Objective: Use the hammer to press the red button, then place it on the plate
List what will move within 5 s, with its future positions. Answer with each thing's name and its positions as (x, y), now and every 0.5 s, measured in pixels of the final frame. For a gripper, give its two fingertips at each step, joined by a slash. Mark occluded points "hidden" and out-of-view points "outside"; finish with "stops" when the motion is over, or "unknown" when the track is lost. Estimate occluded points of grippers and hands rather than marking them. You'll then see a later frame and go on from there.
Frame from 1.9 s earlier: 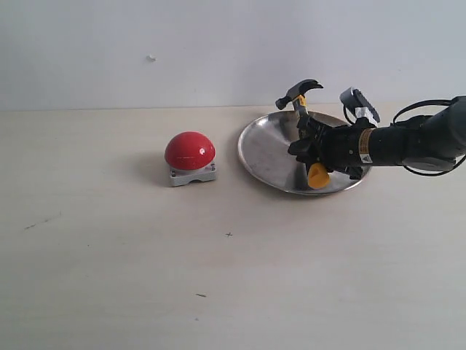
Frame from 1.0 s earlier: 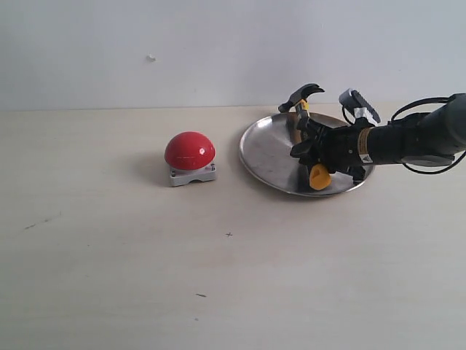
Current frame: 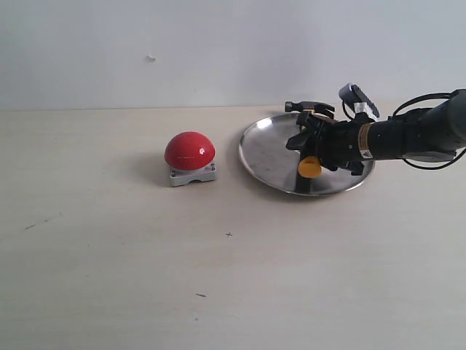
black and yellow claw hammer: (309, 138) (307, 139) (307, 144) stops
robot's right gripper: (287, 143)/(301, 156) (286, 148)/(302, 160) (286, 149)/(307, 164) (296, 115)/(309, 123) (362, 144)/(362, 144) (389, 168)/(389, 168) (390, 166)/(390, 166) outside outside outside outside

